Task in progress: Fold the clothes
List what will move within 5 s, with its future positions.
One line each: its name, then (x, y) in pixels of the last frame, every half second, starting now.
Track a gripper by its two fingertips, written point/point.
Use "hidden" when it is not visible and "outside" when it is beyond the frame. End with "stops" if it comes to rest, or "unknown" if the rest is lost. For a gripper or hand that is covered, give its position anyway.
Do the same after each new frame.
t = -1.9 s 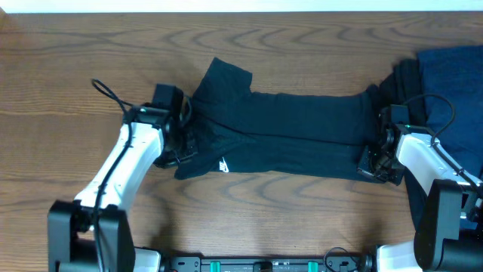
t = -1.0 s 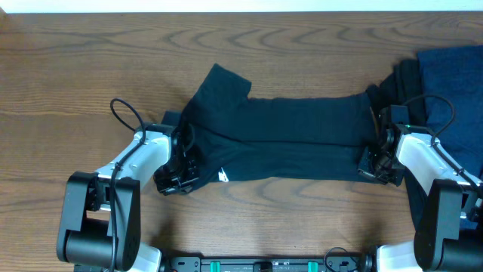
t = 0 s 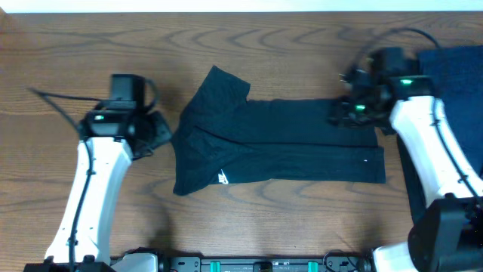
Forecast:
robot's left gripper: (148, 140)/(160, 134) (115, 153)/(146, 129) stops
robot's right gripper: (325, 117)/(336, 117) (236, 133)/(245, 124) (211, 163)/(219, 151) (210, 163)/(217, 151) (213, 158)/(214, 155) (213, 155)/(213, 154) (216, 134)/(217, 133) (218, 123)/(223, 117) (222, 116)/(227, 110) (233, 120)/(242, 111) (263, 141)/(263, 141)

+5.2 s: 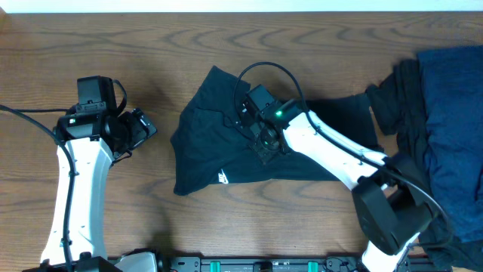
robot's right gripper: (264, 148)/(264, 148) (263, 153)/(263, 153) (262, 155)/(262, 155) (269, 135)/(269, 135) (286, 136)/(286, 136) (291, 158)/(291, 158) (289, 156)/(289, 156) (290, 148)/(291, 148) (293, 146)/(296, 145) (288, 163)/(295, 161) (287, 160)/(295, 157)

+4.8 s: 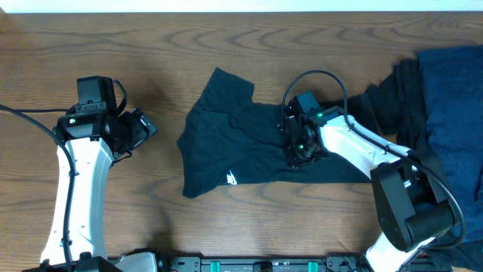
robot's right gripper: (289, 163)/(295, 160) (292, 153)/(301, 150) (291, 138)/(301, 134) (315, 138)/(323, 136) (326, 160)/(326, 160) (327, 159)/(327, 159) (329, 143)/(329, 143) (342, 156)/(342, 156) (370, 164)/(370, 164) (376, 173)/(376, 173) (374, 154)/(374, 154)

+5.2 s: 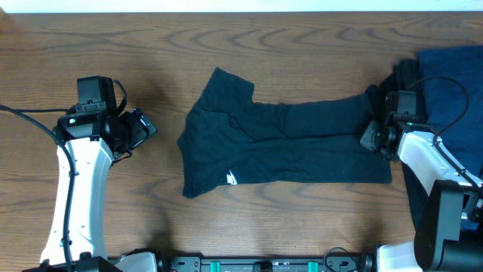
dark t-shirt with white logo: (276, 140) (276, 140) (276, 140) (276, 140) (276, 140) (272, 141) (265, 142) (257, 143) (253, 144) stops
robot's left gripper: (114, 153)/(146, 129) (114, 153)/(146, 129) (114, 153)/(146, 129) (122, 147)/(152, 123) (163, 134)/(164, 134) (194, 156)/(195, 156) (192, 162)/(192, 162) (174, 165)/(175, 165) (165, 165)/(166, 165) (152, 115)/(160, 112) (168, 74)/(182, 73)
robot's right gripper: (375, 141)/(375, 141) (369, 125)/(374, 127) (383, 109)/(418, 126) stops

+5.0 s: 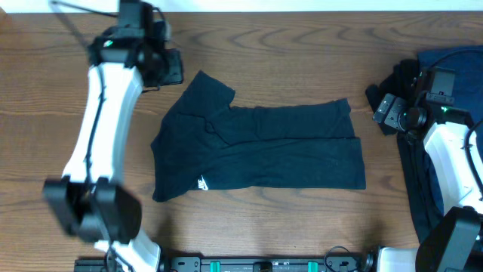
robot's left gripper: (168, 74)/(182, 73) (186, 83)/(199, 86) (188, 88)/(201, 91) (186, 90)/(195, 93) (180, 84)/(195, 88) (187, 80)/(206, 86) (190, 79)/(208, 85) (188, 79)/(206, 84) (186, 82)/(200, 86) (187, 83)/(200, 86) (193, 86)/(194, 86)

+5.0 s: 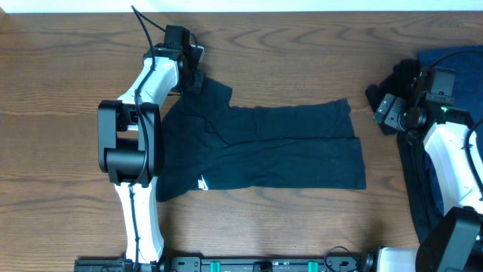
dark t-shirt with white logo: (250, 144) (250, 144) (250, 144) (251, 143) (251, 143) (251, 143) (251, 143) (253, 144) (255, 152) (257, 160) (257, 162)
robot's left gripper: (193, 86)/(194, 86) (190, 78)/(191, 79) (189, 72)/(190, 72) (189, 73)/(190, 73) (189, 74)/(190, 74) (189, 74)/(190, 74) (189, 77)/(190, 77) (182, 80)/(183, 80) (176, 121)/(177, 121) (165, 155)/(166, 155) (159, 165)/(160, 165)
robot's right gripper: (383, 110)/(419, 126) (384, 104)/(420, 120) (355, 105)/(386, 112) (343, 107)/(364, 109) (335, 100)/(357, 100) (336, 102)/(349, 101) (341, 102)/(341, 102) (353, 97)/(353, 97) (355, 122)/(355, 122) (364, 148)/(364, 148) (367, 156)/(367, 156)

